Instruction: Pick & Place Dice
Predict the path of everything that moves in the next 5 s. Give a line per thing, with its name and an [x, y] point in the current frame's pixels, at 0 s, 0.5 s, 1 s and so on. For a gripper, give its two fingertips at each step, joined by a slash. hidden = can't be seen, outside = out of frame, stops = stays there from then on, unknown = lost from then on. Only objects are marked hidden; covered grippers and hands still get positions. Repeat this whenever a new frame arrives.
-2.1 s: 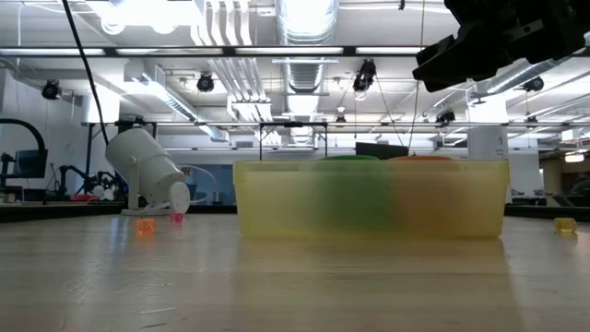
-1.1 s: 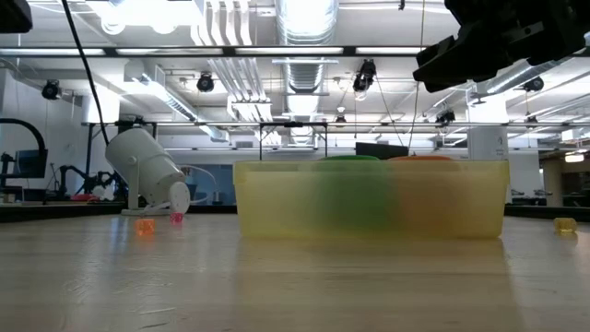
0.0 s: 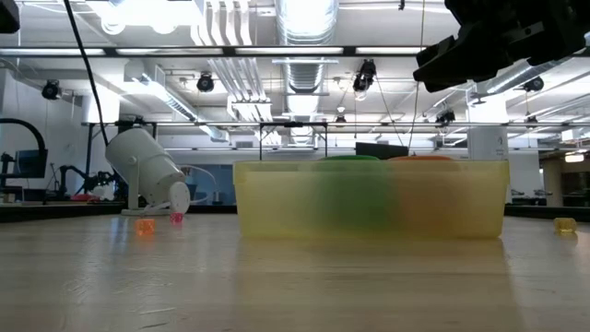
green foam die: hidden hidden hidden hidden hidden [2, 175] [5, 176] [31, 160] [148, 80] [253, 85] [277, 113]
robot's left gripper: outside outside outside outside outside outside outside outside [129, 53]/outside [258, 66]/[257, 53] [274, 92]/[274, 86]

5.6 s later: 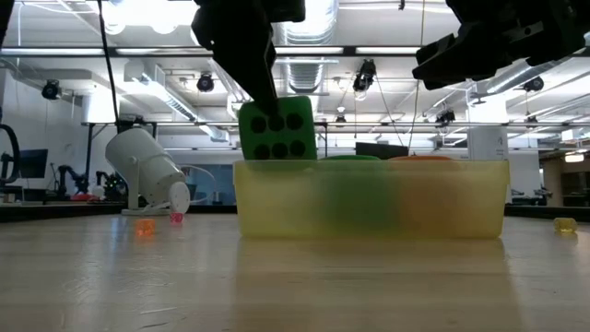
green foam die: [277, 134] [275, 136] [272, 138] [271, 148] [277, 159] [283, 166] [289, 169] [289, 168] [289, 167] [292, 165] [292, 170]
robot's left gripper: [278, 113]/[274, 113] [276, 113]/[272, 114] [271, 114]/[266, 117] [273, 116]/[269, 119] [279, 133]/[275, 139] [284, 153]/[280, 163] [288, 143]/[288, 157] [288, 142]/[289, 156] stops

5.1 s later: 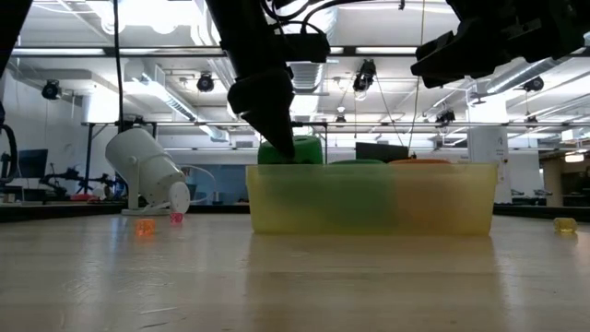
green foam die: [291, 172] [291, 172] [291, 172] [291, 172] [291, 172] [291, 172] [291, 175] [291, 182] [291, 188] [291, 192] [292, 193]
robot's left gripper: [292, 139]/[292, 157] [292, 137]/[293, 155] [293, 137]/[295, 155] [294, 137]/[295, 155] [296, 135]/[299, 153] [297, 135]/[301, 152] [298, 135]/[302, 152] [299, 133]/[304, 150] [294, 121]/[298, 135] [278, 103]/[282, 112] [259, 88]/[263, 92]
robot's right gripper: [414, 71]/[414, 71] [414, 71]/[414, 71] [414, 71]/[414, 71] [414, 71]/[414, 71] [382, 87]/[382, 87] [356, 101]/[356, 101] [313, 123]/[313, 123] [303, 147]/[303, 147] [305, 157]/[305, 157] [307, 161]/[307, 161] [308, 164]/[308, 164]

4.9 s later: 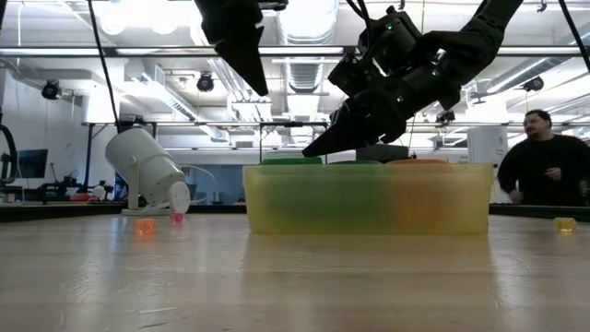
green foam die: [291, 193] [294, 194] [301, 194] stops
translucent yellow container: [368, 199] [369, 199] [378, 199] stops
orange foam die: [419, 196] [421, 196] [429, 195] stops
robot's left gripper: [262, 91]/[266, 95] [257, 82]/[260, 84] [256, 82]/[260, 84] [255, 83]/[258, 85] [255, 83]/[258, 85] [255, 83]/[258, 85] [254, 83]/[258, 85] [254, 83]/[257, 85] [253, 88]/[261, 90] [266, 88]/[284, 85] [277, 103]/[298, 96]
robot's right gripper: [307, 162]/[307, 162] [311, 168]/[311, 168] [317, 147]/[317, 147] [320, 135]/[320, 135] [342, 129]/[342, 129] [371, 128]/[371, 128] [388, 108]/[388, 108] [396, 94]/[396, 94] stops

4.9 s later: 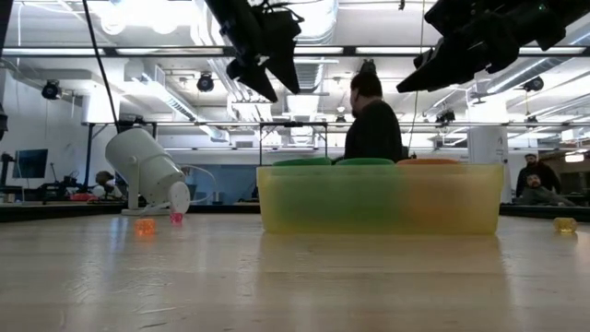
robot's left gripper: [278, 101]/[298, 93] [274, 106]/[294, 100] [271, 102]/[289, 94] [260, 89]/[276, 79] [251, 77]/[267, 65] [249, 78]/[265, 65] [266, 92]/[286, 81] [268, 132]/[294, 123] [270, 143]/[295, 136] stops
robot's right gripper: [399, 90]/[399, 90] [389, 123]/[389, 123] [359, 160]/[359, 160] [337, 185]/[337, 185] [308, 179]/[308, 179] [345, 144]/[345, 144] [378, 96]/[378, 96] [392, 86]/[392, 86] [393, 88]/[393, 88] [402, 69]/[402, 69] [402, 69]/[402, 69]

